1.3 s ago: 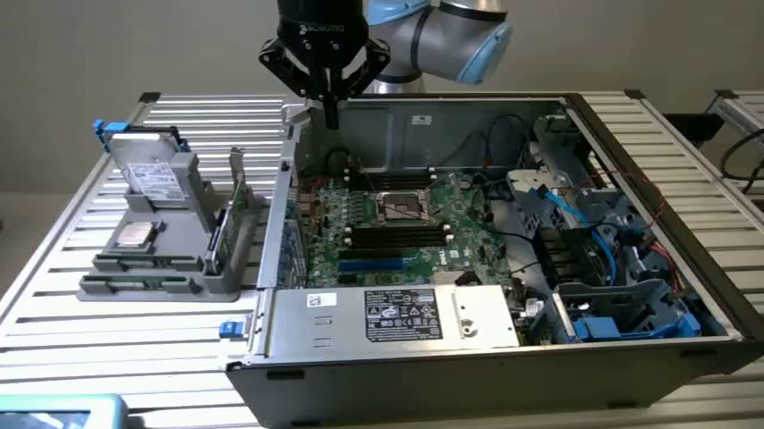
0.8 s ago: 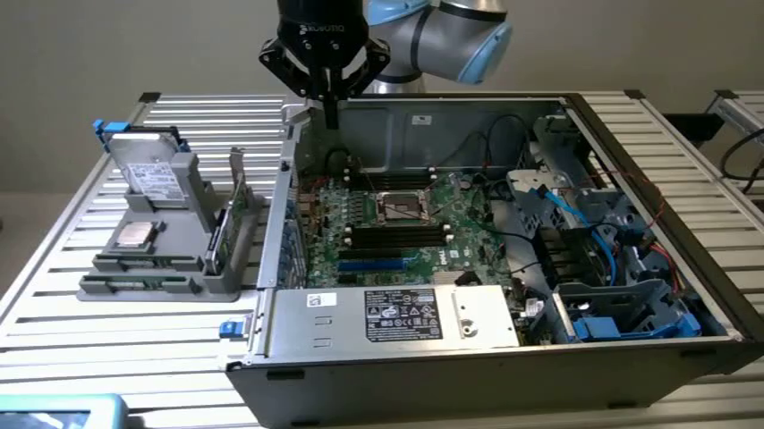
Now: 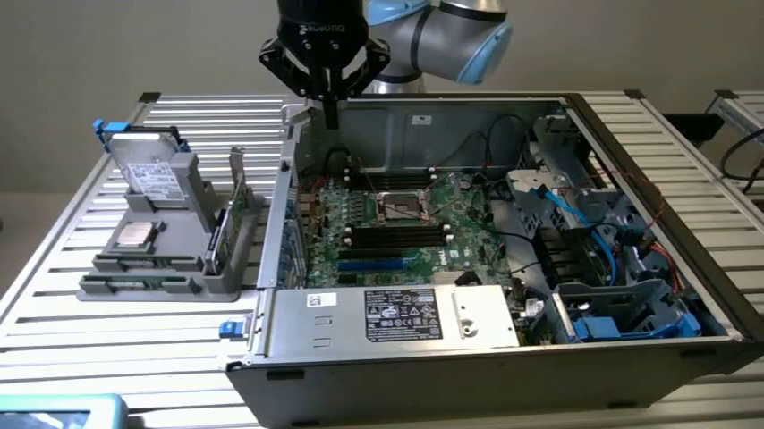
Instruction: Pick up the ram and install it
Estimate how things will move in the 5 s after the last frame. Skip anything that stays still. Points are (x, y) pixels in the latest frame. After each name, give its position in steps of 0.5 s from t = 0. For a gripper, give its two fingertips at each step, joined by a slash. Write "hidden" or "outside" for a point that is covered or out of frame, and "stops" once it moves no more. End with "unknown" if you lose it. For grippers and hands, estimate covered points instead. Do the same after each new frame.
gripper: (333, 124)/(332, 124) (320, 124)/(320, 124) (300, 125)/(299, 125) (281, 126)/(280, 126) (270, 129)/(269, 129) (255, 132)/(254, 132) (239, 136)/(239, 136) (229, 143)/(228, 143) (219, 151)/(218, 151) (201, 156)/(200, 156) (182, 163)/(182, 163)

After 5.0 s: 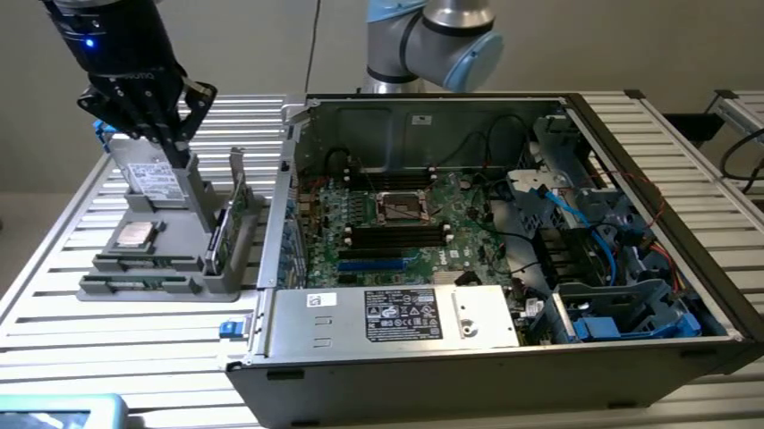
gripper: (182, 163)/(182, 163) (172, 172)/(171, 172) (160, 180)/(159, 180) (150, 187)/(149, 187) (146, 194)/(145, 194) (141, 201)/(141, 201) (138, 206)/(137, 206) stops

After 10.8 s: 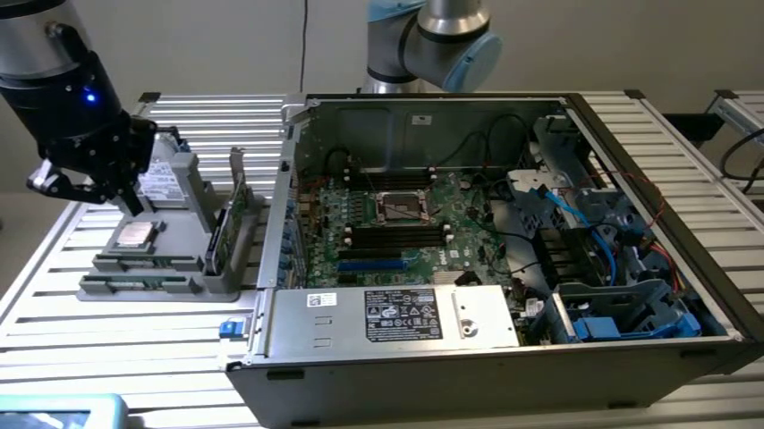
gripper: (133, 211)/(133, 211) (133, 211)/(132, 212) (133, 212)/(132, 212) (132, 212)/(132, 212) (132, 212)/(132, 213) (131, 213)/(131, 213) (131, 213)/(131, 213) (131, 210)/(128, 216) (129, 209)/(121, 223) (124, 215)/(116, 228) (127, 220)/(118, 234)

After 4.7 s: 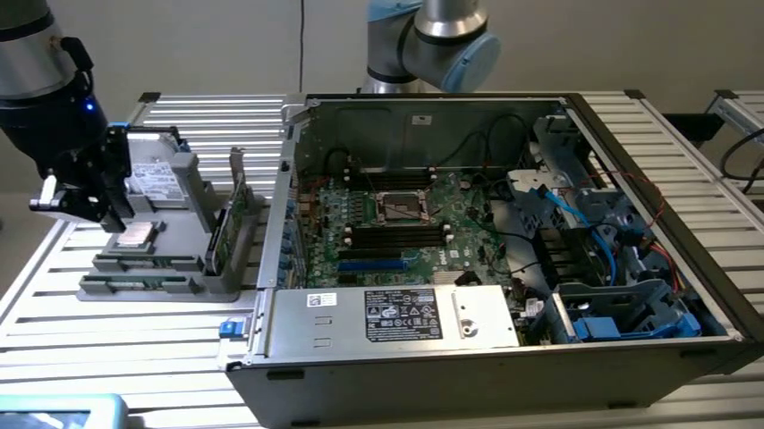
gripper: (125, 217)/(117, 230) (128, 221)/(119, 236) (131, 224)/(121, 243) (133, 229)/(124, 248) (136, 235)/(127, 253) (140, 238)/(132, 256) (141, 244)/(133, 262) (144, 249)/(135, 267) (146, 254)/(138, 272) (148, 259)/(140, 277) (150, 263)/(142, 281)

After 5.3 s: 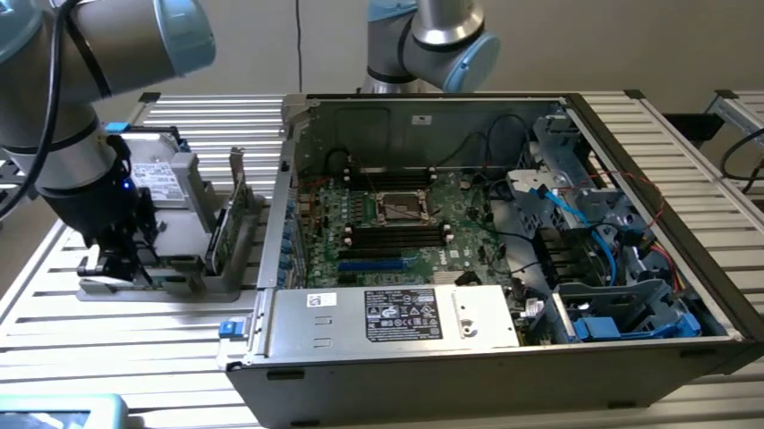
green RAM stick: (137, 284) (137, 284) (137, 284) (137, 284) (137, 284) (136, 282) (129, 271) (123, 262) (117, 253) (111, 244) (105, 236)
gripper: (151, 265)/(144, 284) (153, 268)/(146, 286) (153, 270)/(146, 289) (153, 272)/(146, 290) (154, 274)/(147, 290) (149, 278)/(147, 282) (141, 269)/(140, 271) (133, 259)/(132, 261) (126, 249)/(125, 252) (121, 242)/(120, 244) (119, 234)/(118, 236)

